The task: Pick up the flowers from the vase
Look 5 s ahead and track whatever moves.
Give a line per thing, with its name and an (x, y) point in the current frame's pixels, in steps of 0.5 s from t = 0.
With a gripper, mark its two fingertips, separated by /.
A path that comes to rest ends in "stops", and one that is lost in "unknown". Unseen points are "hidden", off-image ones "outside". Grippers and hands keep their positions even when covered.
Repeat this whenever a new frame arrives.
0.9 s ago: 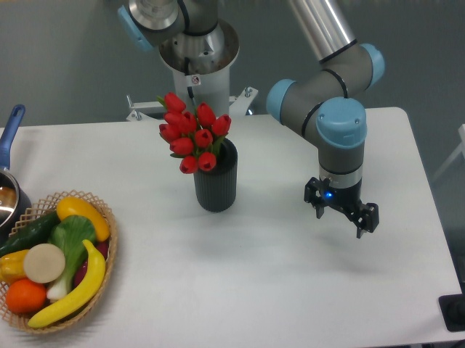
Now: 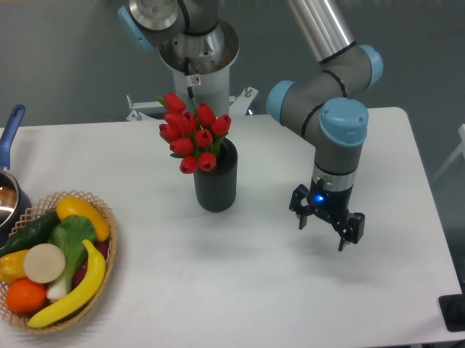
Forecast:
red tulip bouquet: (198, 139) (198, 139) (198, 139) (198, 139) (198, 139) (196, 139) (190, 143) (188, 145) (194, 142) (190, 140) (190, 135)
gripper: (340, 245)/(303, 226) (329, 252)/(290, 231) (321, 214)/(278, 194) (289, 177)/(250, 159) (267, 150)/(228, 134) (248, 145)/(212, 129) (235, 155)/(200, 135) (230, 159)/(195, 138) (230, 156)/(195, 136) (212, 151)/(183, 133) (195, 143)/(195, 142)

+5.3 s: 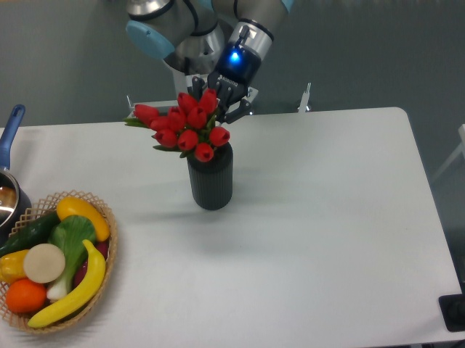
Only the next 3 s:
red tulip bouquet: (190, 131) (204, 113) (220, 98) (242, 83) (287, 66) (323, 99) (338, 178)
gripper: (201, 135)/(201, 135) (211, 122)/(210, 121) (218, 112)/(217, 111) (233, 97)/(231, 97) (273, 81)/(271, 80) (328, 100)/(326, 100) (345, 172)/(343, 172)

